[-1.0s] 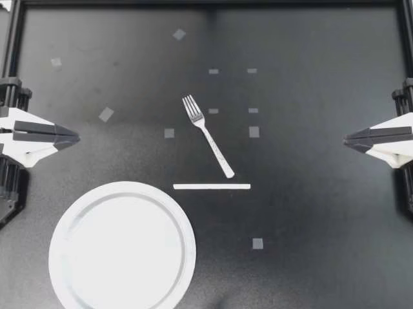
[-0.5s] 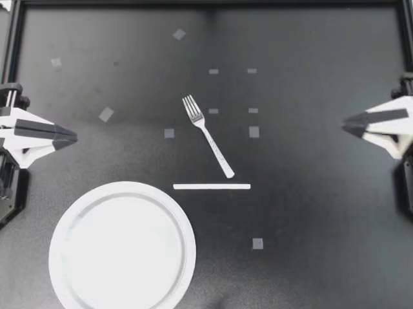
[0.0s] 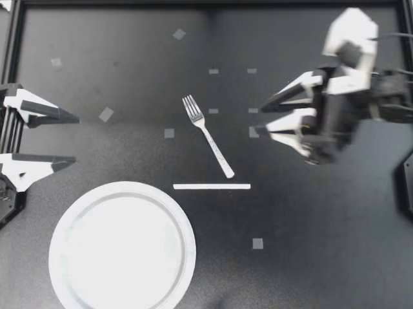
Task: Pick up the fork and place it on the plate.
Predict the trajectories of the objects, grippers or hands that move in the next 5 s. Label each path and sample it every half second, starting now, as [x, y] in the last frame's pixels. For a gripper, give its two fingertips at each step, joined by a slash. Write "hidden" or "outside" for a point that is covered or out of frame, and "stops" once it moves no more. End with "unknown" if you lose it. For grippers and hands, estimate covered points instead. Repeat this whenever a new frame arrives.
silver fork: [208, 135] [208, 135] [208, 135] [208, 135] [208, 135] [208, 134] [197, 123] [143, 68] [71, 84] [68, 102] [66, 105]
robot's left gripper: [76, 114]/[69, 168] [75, 118]/[69, 165] [76, 120]/[70, 167] [77, 121]/[71, 168] [77, 124]/[72, 170] [77, 126]/[72, 171] [75, 128]/[70, 172] [76, 123]/[70, 168] [95, 104]/[93, 153] [85, 99]/[82, 149] [86, 107]/[83, 142]
robot's right gripper: [258, 132]/[268, 104] [215, 129]/[236, 111] [201, 132]/[222, 115] [198, 148]/[218, 130] [199, 146]/[218, 128] [198, 144]/[218, 126] [207, 135]/[211, 131] [156, 71]/[159, 68] [78, 83]/[79, 77] [76, 101]/[77, 95] [74, 103]/[75, 97]

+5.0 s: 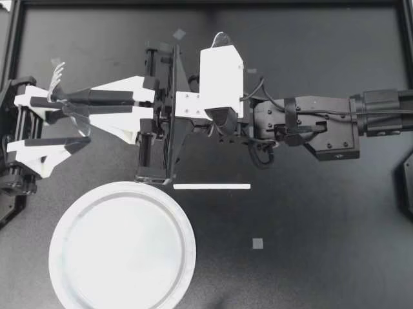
silver fork: [66, 105] [66, 98] [71, 98] [83, 124] [96, 165] [107, 197] [106, 204] [98, 194] [90, 185] [94, 209] [92, 224]
robot's left gripper: [86, 107]/[83, 142] [86, 127]/[85, 134] [80, 127]/[80, 135] [55, 157]/[55, 163] [46, 198]/[45, 204] [64, 207]/[64, 213] [52, 222]/[52, 227] [57, 220]/[58, 225] [47, 201]/[48, 207] [39, 216]/[39, 222] [43, 233]/[43, 239]
robot's right gripper: [74, 103]/[75, 97] [75, 102]/[76, 97] [74, 131]/[86, 74] [140, 135]/[149, 81] [149, 133]/[159, 80] [152, 126]/[162, 75] [153, 126]/[163, 76] [154, 123]/[166, 74] [154, 119]/[166, 71] [154, 116]/[167, 69] [153, 116]/[167, 70]

